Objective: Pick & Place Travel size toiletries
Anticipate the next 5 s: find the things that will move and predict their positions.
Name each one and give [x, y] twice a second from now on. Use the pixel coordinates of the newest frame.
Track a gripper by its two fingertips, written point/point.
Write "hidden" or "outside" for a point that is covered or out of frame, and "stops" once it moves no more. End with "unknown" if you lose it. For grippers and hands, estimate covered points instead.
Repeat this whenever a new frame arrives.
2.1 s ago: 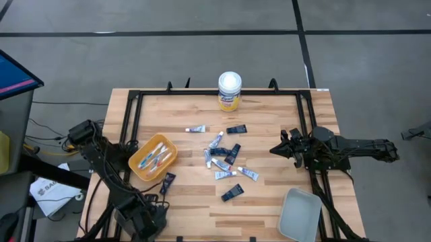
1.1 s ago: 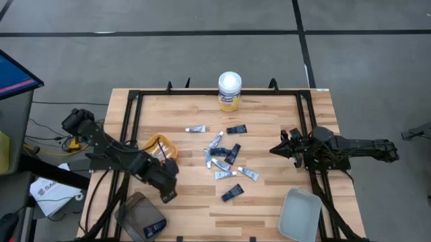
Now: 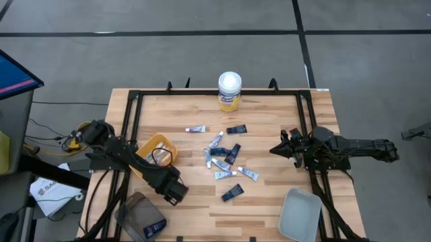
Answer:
robot's left gripper: [159, 188]/[167, 195] [160, 188]/[167, 194] [163, 191]/[167, 194] [162, 196]/[165, 200] [128, 219]/[132, 223] [133, 220]/[138, 224] [128, 226]/[135, 234] [172, 190]/[177, 195] [211, 135]/[215, 145] [220, 141]/[222, 152] [218, 143]/[220, 153]

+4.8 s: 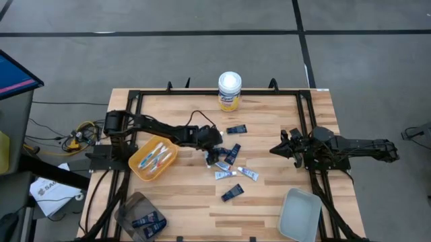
dark navy tube: [220, 152] [220, 152] [221, 151] [221, 151] [189, 177] [156, 202] [138, 212] [131, 212] [133, 209] stops
robot's left gripper: [218, 142]/[221, 153] [218, 146]/[220, 156] [213, 148]/[215, 156] [214, 150]/[215, 155] [206, 155]/[207, 160] [155, 205]/[155, 210] [121, 219]/[123, 224] [117, 214]/[121, 219] [125, 218]/[132, 225] [191, 178]/[193, 182] [224, 189]/[226, 196]

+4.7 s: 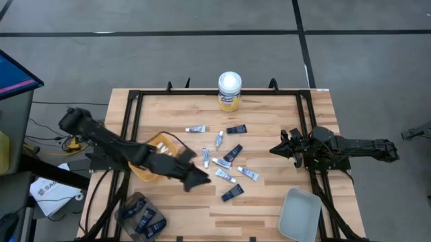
dark navy tube: [232, 193] [232, 193] [232, 193] [232, 193] [232, 193] [232, 193] [232, 193] [233, 194] [233, 194] [225, 197] [186, 207]
robot's left gripper: [208, 177]/[210, 182] [229, 192]/[231, 199] [226, 188]/[230, 196] [228, 189]/[231, 196] [232, 196]/[235, 202] [226, 191]/[230, 203] [228, 193]/[232, 206] [224, 189]/[229, 201] [225, 191]/[228, 197] [222, 197]/[223, 202] [175, 200]/[176, 206]

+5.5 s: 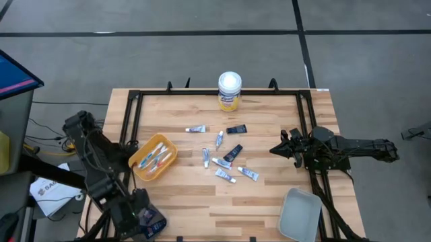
robot's left gripper: [128, 218]/[129, 225] [117, 221]/[118, 228] [122, 216]/[124, 222] [120, 217]/[122, 223] [120, 216]/[122, 223] [119, 216]/[122, 228] [171, 193]/[175, 201] [215, 130]/[219, 139] [223, 124]/[226, 133] [229, 121]/[233, 132] [227, 124]/[231, 135]

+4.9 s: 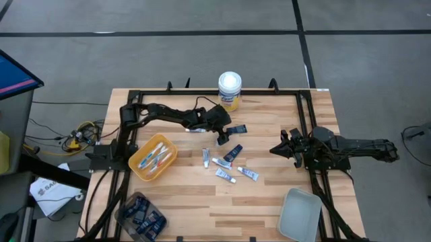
dark navy tube: [236, 129] [236, 129] [236, 129] [236, 129] [218, 146] [184, 178] [143, 211] [138, 212] stops
robot's left gripper: [227, 123]/[231, 134] [227, 127]/[230, 137] [228, 128]/[230, 134] [229, 129]/[230, 133] [225, 135]/[226, 140] [174, 175]/[174, 180] [131, 212]/[131, 217] [131, 216]/[131, 222] [136, 209]/[136, 218] [175, 187]/[177, 196] [219, 131]/[224, 142]

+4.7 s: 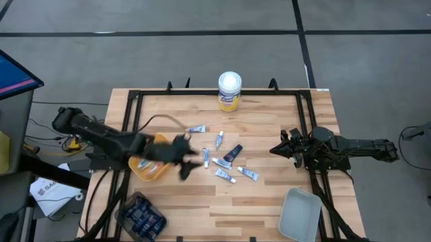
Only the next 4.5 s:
dark navy tube: [233, 153] [233, 153] [233, 153] hidden hidden [221, 149] [204, 157] hidden [150, 223] [151, 225]
robot's left gripper: [199, 154]/[202, 164] [233, 131]/[238, 142] [237, 137]/[243, 148] [235, 145]/[240, 154] [236, 145]/[239, 149] [237, 132]/[240, 136] [190, 171]/[191, 177] [151, 210]/[152, 216] [146, 219]/[144, 225] [155, 214]/[151, 221]

